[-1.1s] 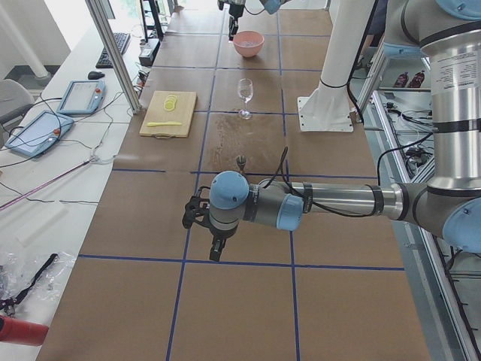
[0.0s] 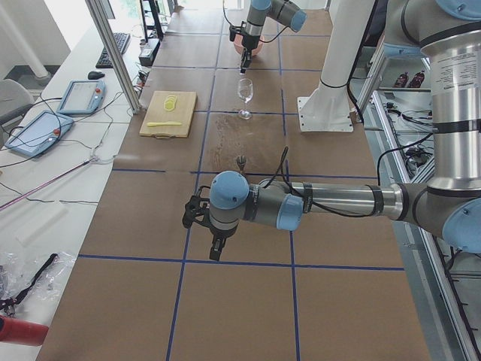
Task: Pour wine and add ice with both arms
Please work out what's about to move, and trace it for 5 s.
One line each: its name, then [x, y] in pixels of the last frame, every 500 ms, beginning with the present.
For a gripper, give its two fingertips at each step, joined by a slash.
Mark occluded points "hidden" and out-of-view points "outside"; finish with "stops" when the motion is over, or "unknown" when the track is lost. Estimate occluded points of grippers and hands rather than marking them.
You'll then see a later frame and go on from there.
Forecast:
clear ice cube: [243, 74] [244, 78] [246, 82] [245, 96] stops
robot's left gripper: [216, 254]/[225, 228] [217, 254]/[225, 228] [217, 255]/[225, 229] [217, 255]/[225, 229] [217, 256]/[225, 229] [217, 255]/[225, 229] [218, 258]/[226, 231] [219, 262]/[227, 235] stops
robot's right gripper: [242, 76]/[241, 73] [245, 80]/[245, 77] [245, 83]/[244, 80] [245, 84]/[244, 81] [247, 86]/[245, 76] [236, 71]/[234, 61] [223, 44]/[219, 35] [218, 21]/[213, 14] [230, 15]/[226, 8] [238, 13]/[235, 6] [239, 12]/[237, 6]

